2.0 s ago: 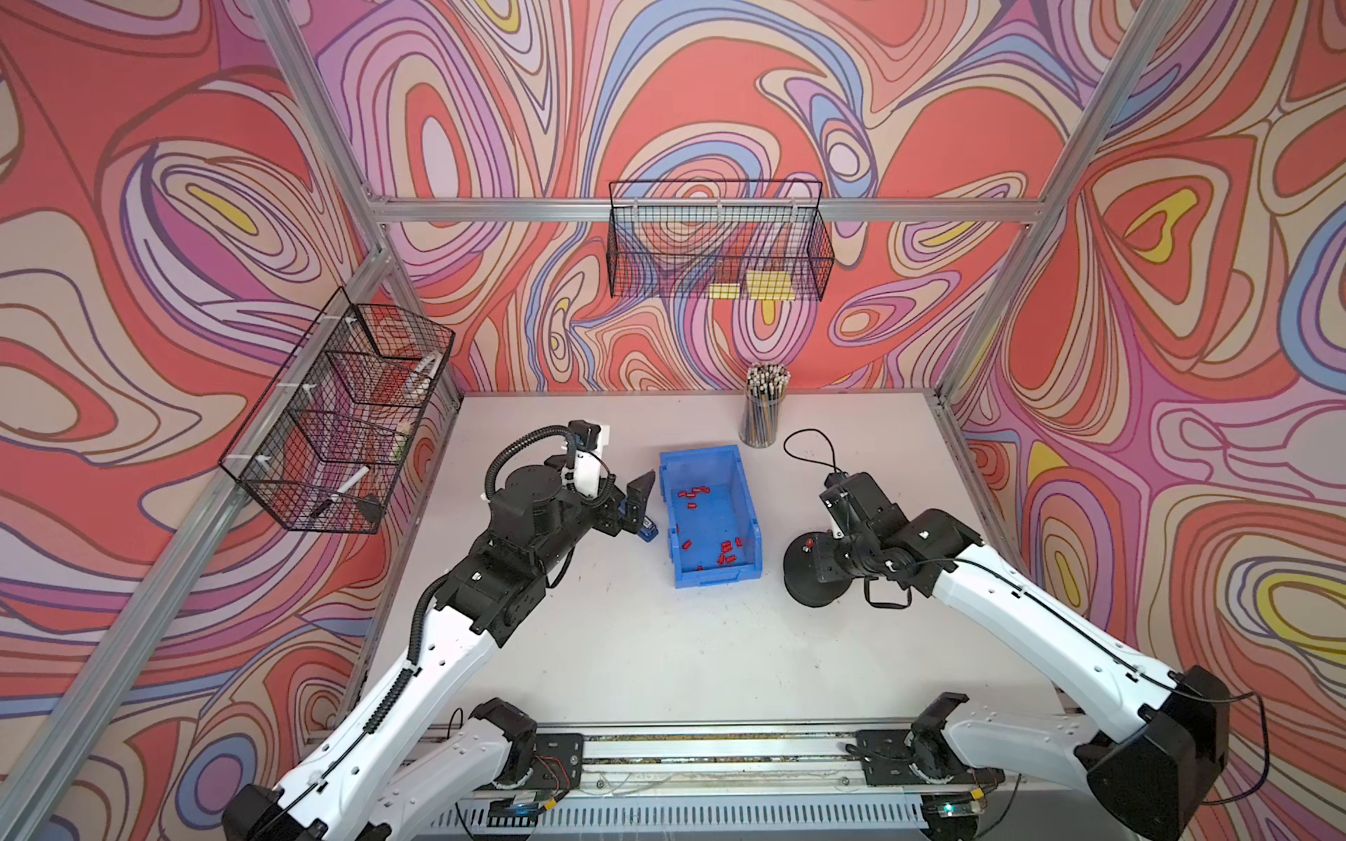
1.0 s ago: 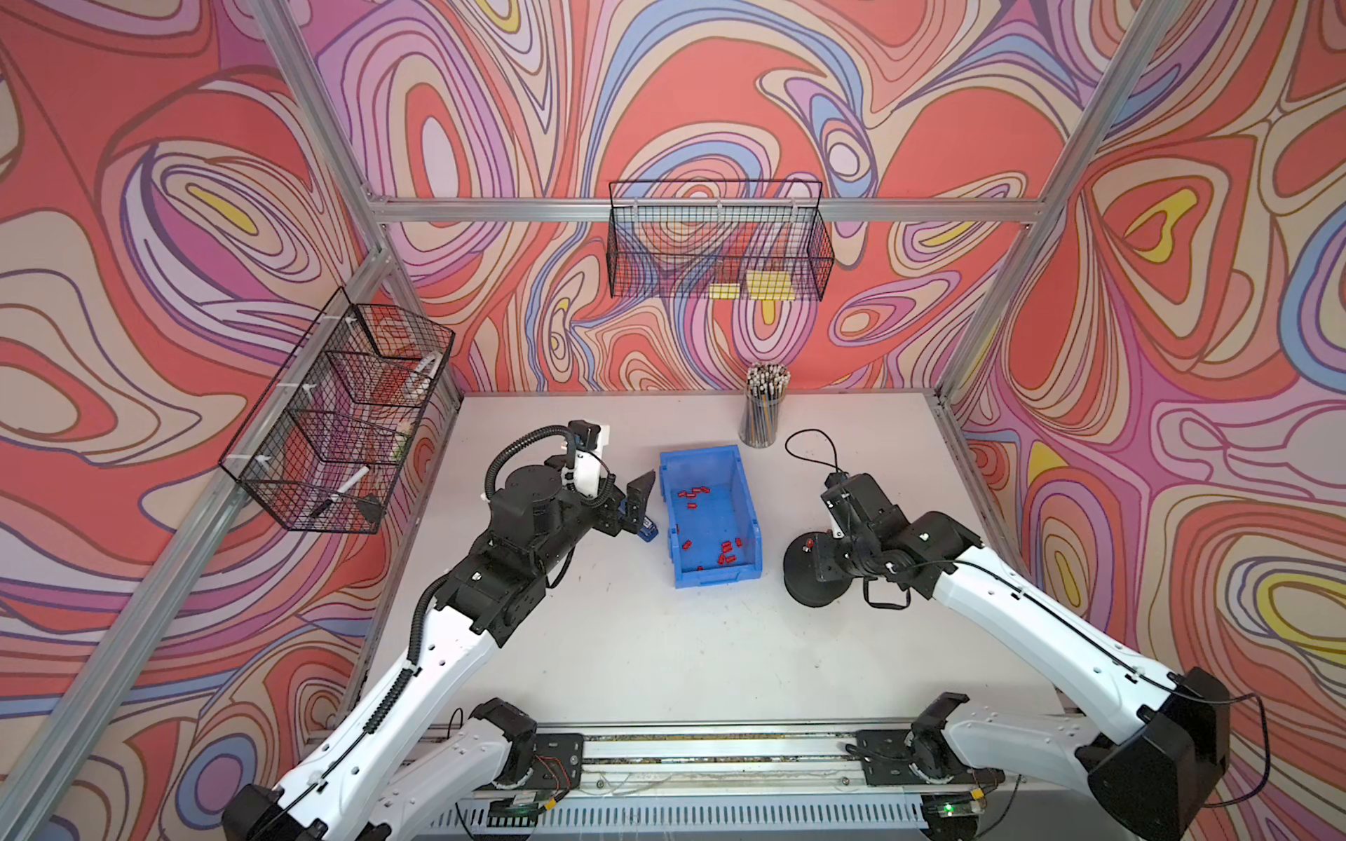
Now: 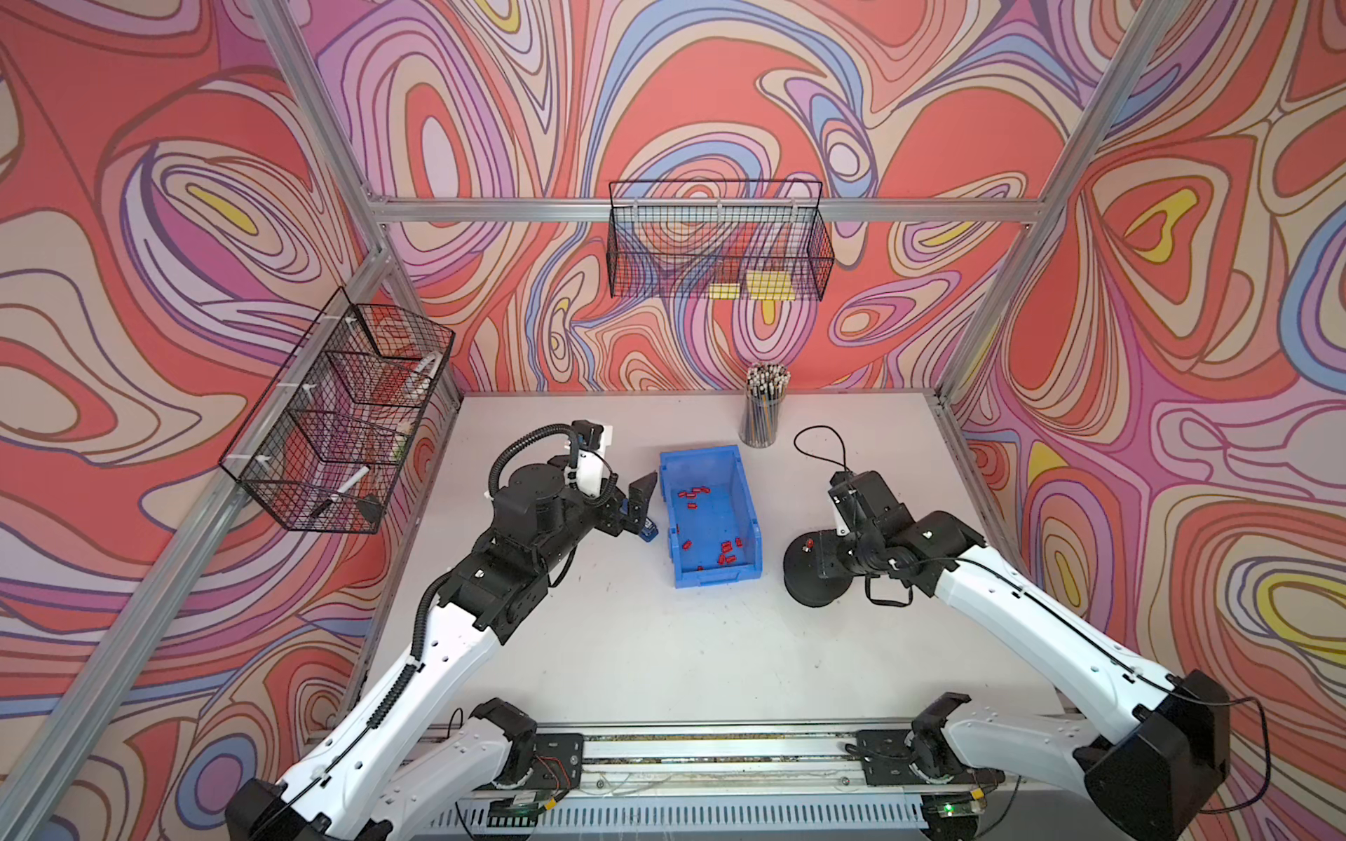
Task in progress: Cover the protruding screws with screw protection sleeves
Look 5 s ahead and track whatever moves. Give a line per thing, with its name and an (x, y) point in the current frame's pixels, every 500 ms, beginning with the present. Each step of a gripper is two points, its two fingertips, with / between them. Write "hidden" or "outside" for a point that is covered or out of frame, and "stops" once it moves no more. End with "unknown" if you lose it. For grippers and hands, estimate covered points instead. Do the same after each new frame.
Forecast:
robot's left gripper: (599, 455)/(656, 476) (599, 455)/(655, 475) (599, 455)/(655, 475) (599, 455)/(655, 475) (600, 455)/(656, 475) (600, 455)/(656, 476) (600, 455)/(656, 476) (602, 456)/(658, 476) (602, 456)/(657, 476) (586, 455)/(644, 471) (557, 458)/(617, 463)
robot's right gripper: (827, 553)/(827, 553) (826, 553)/(826, 553) (824, 554)/(826, 554) (823, 557)/(831, 557) (829, 552)/(832, 552) (829, 554)/(830, 554) (837, 554)/(837, 554) (828, 558)/(828, 558) (828, 560)/(828, 560) (762, 509)/(768, 508) (712, 520)/(720, 518)

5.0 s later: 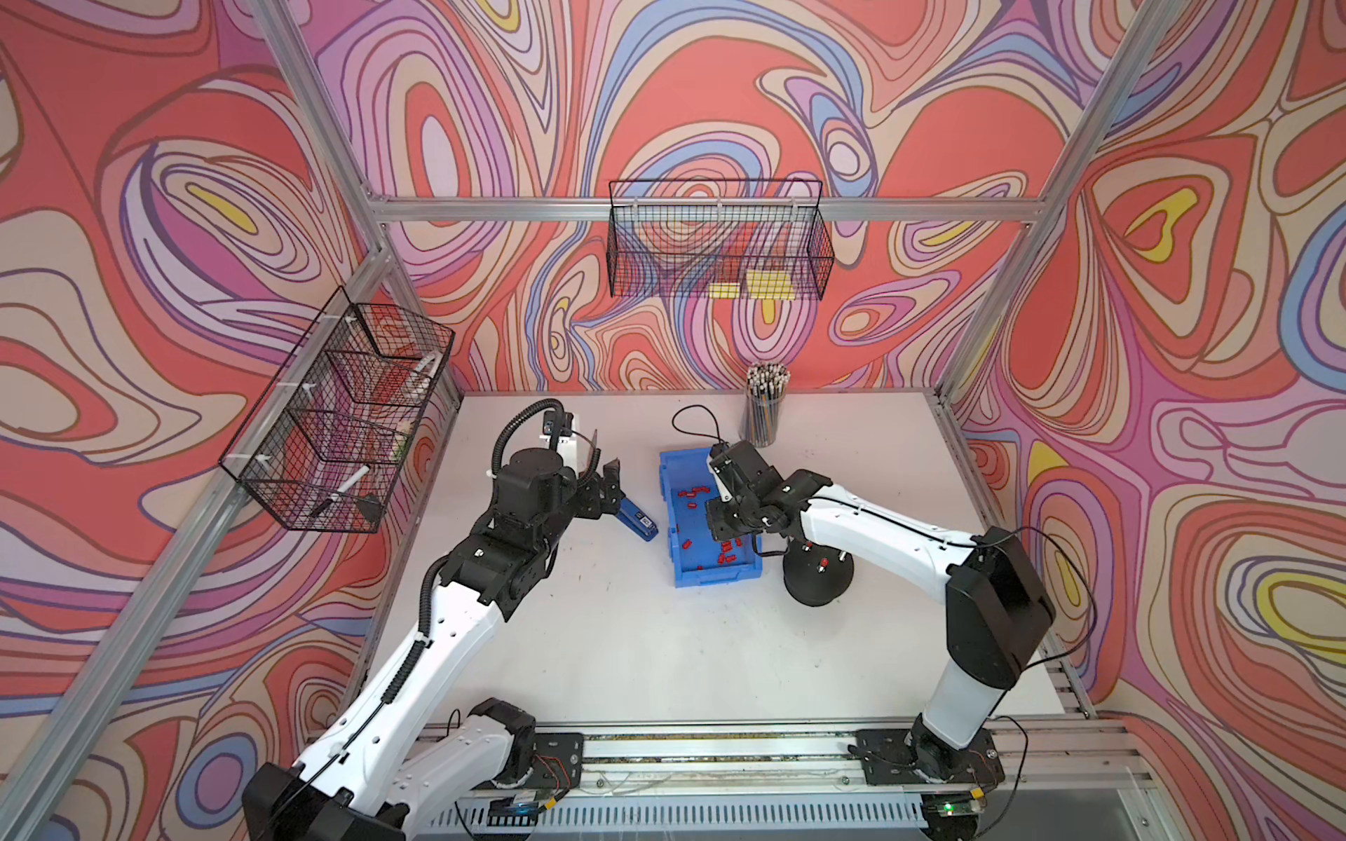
small red screw sleeve: (686, 545) (686, 545) hidden hidden hidden hidden hidden hidden hidden hidden (704, 517)
robot's left gripper: (557, 458)/(617, 463) (554, 459)/(613, 462) (553, 460)/(611, 461) (553, 460)/(611, 461) (556, 461)/(612, 461) (556, 461)/(612, 460) (556, 461)/(613, 461) (557, 461)/(613, 461) (556, 462)/(612, 460) (570, 458)/(622, 459) (659, 479)/(686, 501)
robot's right gripper: (712, 520)/(720, 518) (693, 520)/(701, 517) (686, 546)/(695, 543) (682, 545)/(693, 542) (692, 544)/(703, 541) (692, 545)/(699, 542) (689, 545)/(696, 542) (692, 544)/(694, 543) (699, 544)/(699, 544) (704, 531)/(704, 531) (710, 515)/(710, 515)

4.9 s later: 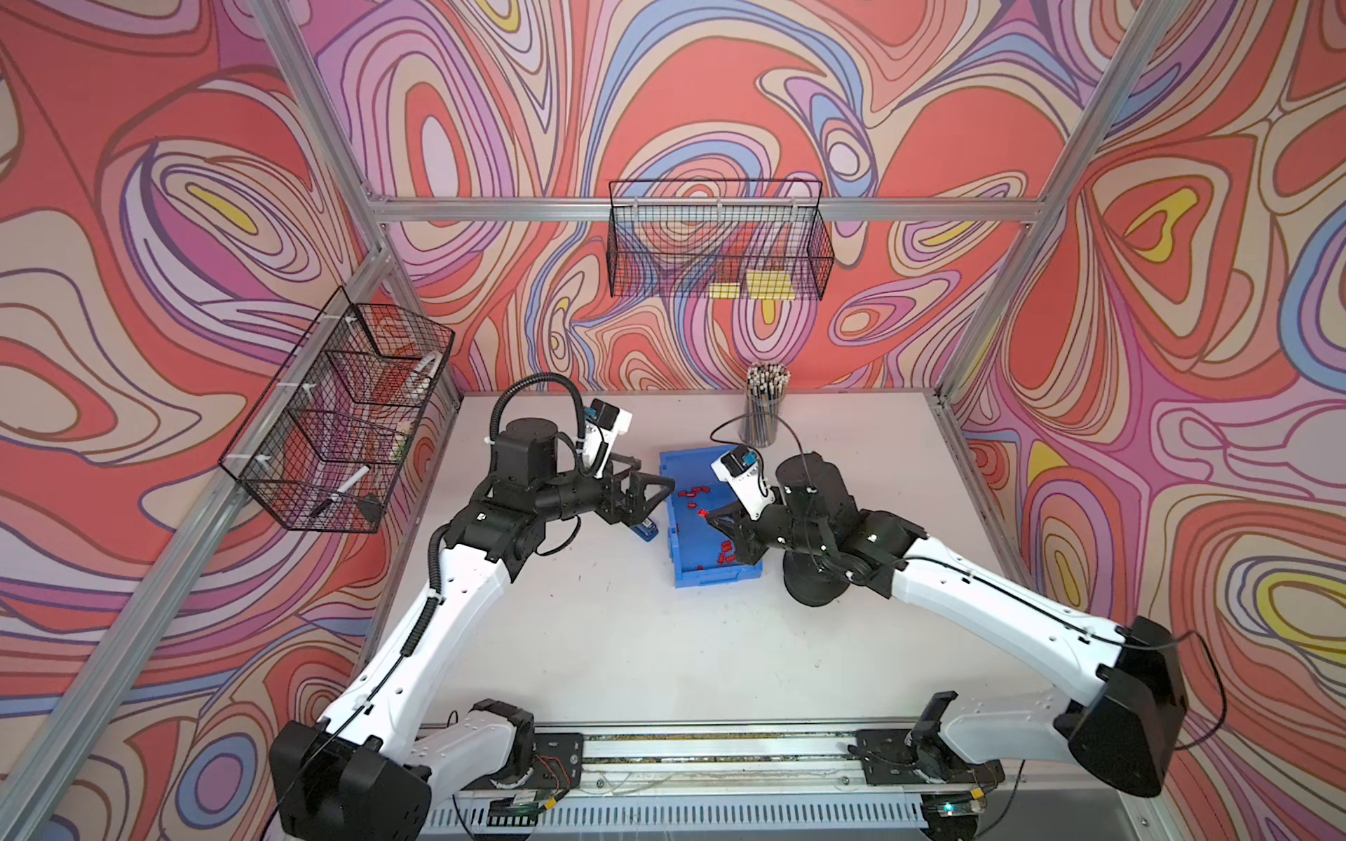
small red screw sleeve: (704, 517) (700, 515) (700, 514) (698, 514) (697, 512) (693, 503) (686, 457) (681, 437) stops
robot's left gripper: (642, 466)/(674, 486) (685, 506)/(698, 524) (693, 514)/(698, 522) (696, 516)/(701, 523) (696, 515)/(699, 520) (695, 510)/(696, 511) (678, 449)/(679, 451) (677, 439)/(677, 441) stops
robot's right gripper: (708, 518)/(708, 518) (706, 517)/(706, 517) (703, 517)/(703, 517) (701, 520)/(701, 520) (702, 524)/(702, 524) (698, 528)/(708, 512) (711, 469)/(719, 449) (692, 450)/(698, 431) stops

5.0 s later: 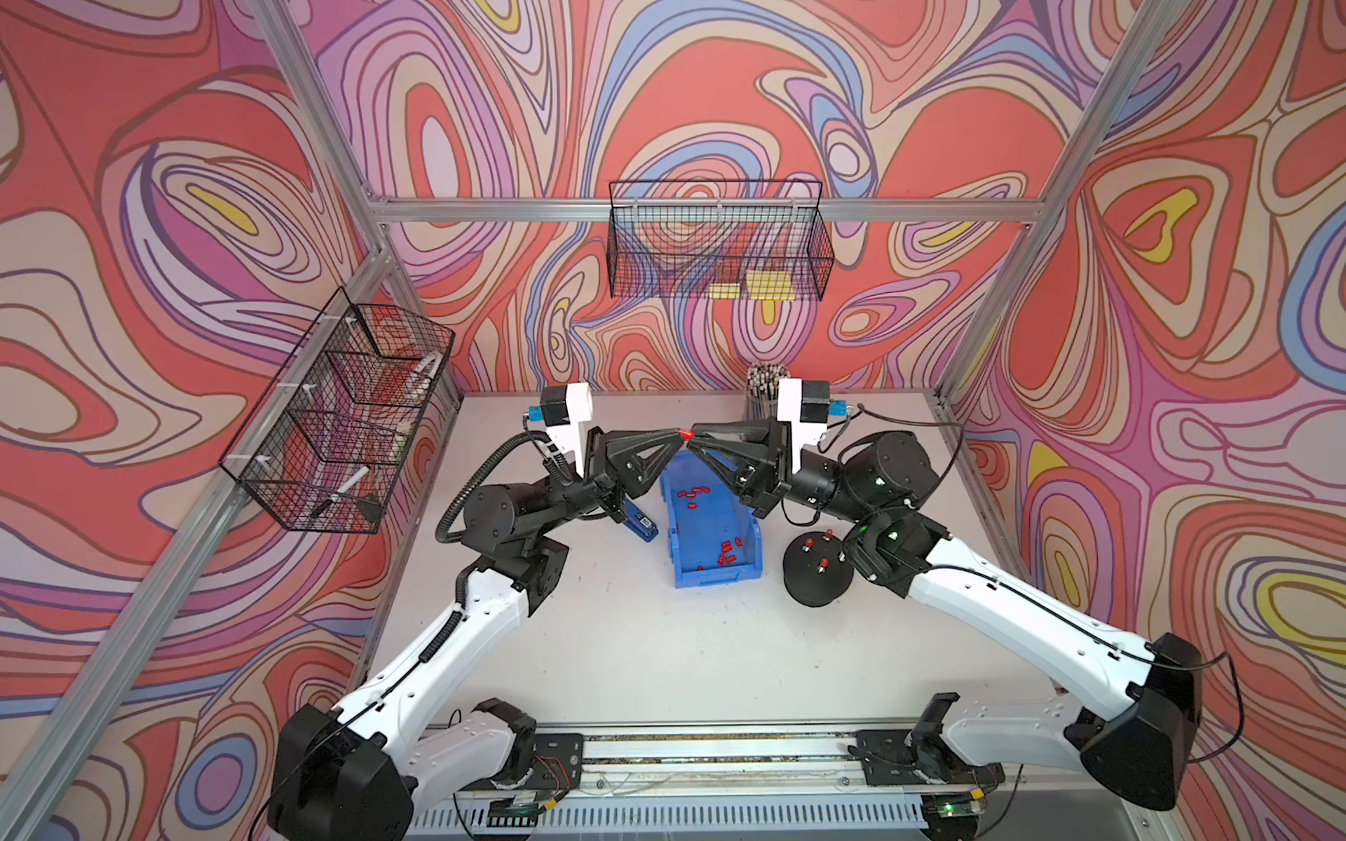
small red screw sleeve: (686, 433) (685, 432) (683, 431) (692, 431) (799, 492) hidden hidden hidden hidden hidden hidden
robot's left gripper: (682, 436)/(682, 438) (682, 437)/(682, 439) (681, 436)/(681, 438) (666, 420)/(682, 469) (611, 424)/(662, 453) (610, 436)/(662, 458) stops
robot's right gripper: (689, 441)/(691, 431) (690, 437)/(691, 433) (688, 433)/(689, 431) (701, 430)/(701, 430) (806, 490)/(806, 490) (843, 559)/(843, 559) (849, 545)/(849, 545) (849, 544)/(849, 544) (850, 544)/(850, 544) (847, 546)/(847, 546) (836, 546)/(852, 545)

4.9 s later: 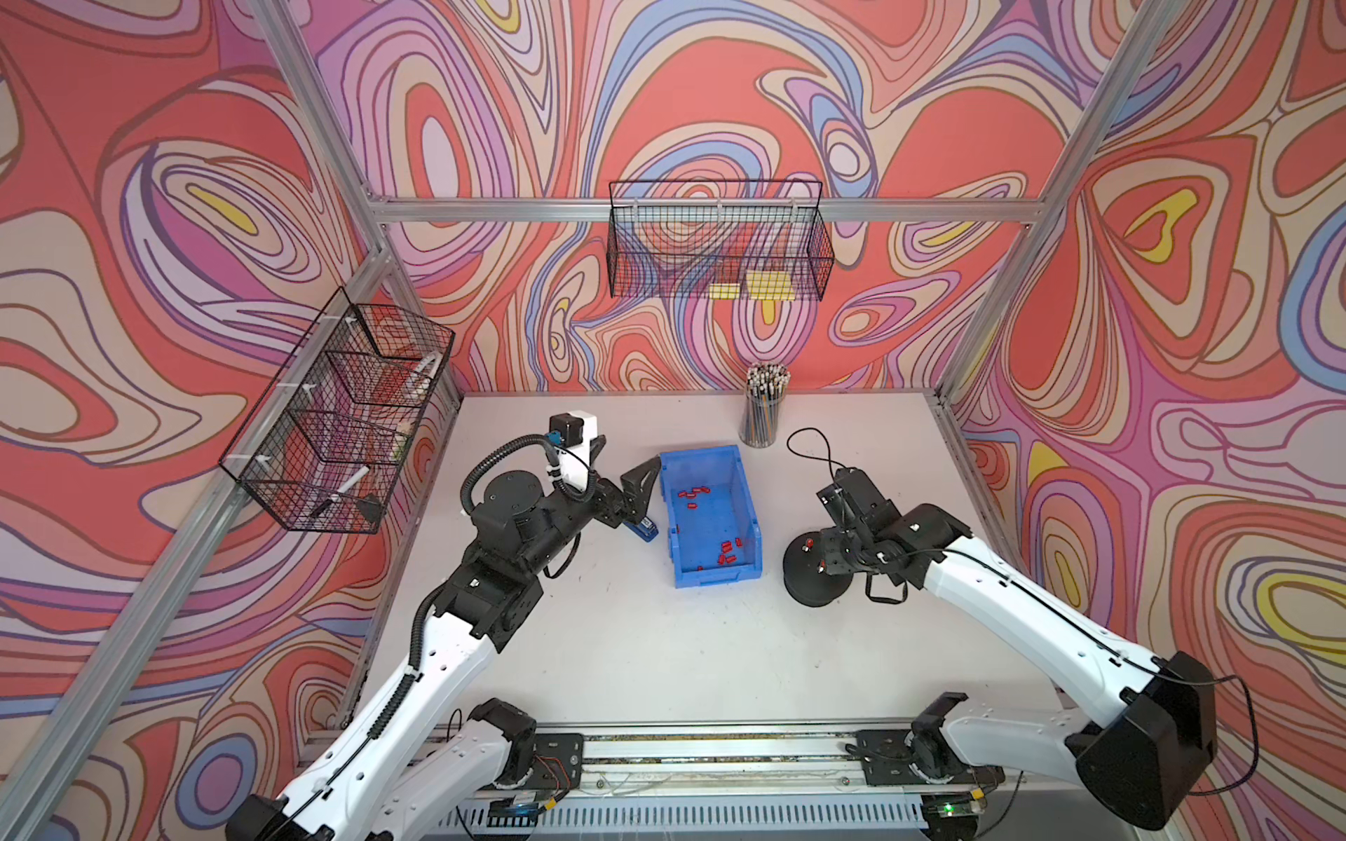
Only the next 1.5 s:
robot's left gripper: (606, 438)/(659, 460) (549, 442)/(609, 441) (495, 517)/(549, 510) (510, 515)/(562, 511)
robot's right gripper: (838, 547)/(850, 546) (851, 486)/(868, 487) (870, 509)/(884, 510) (860, 484)/(909, 493)

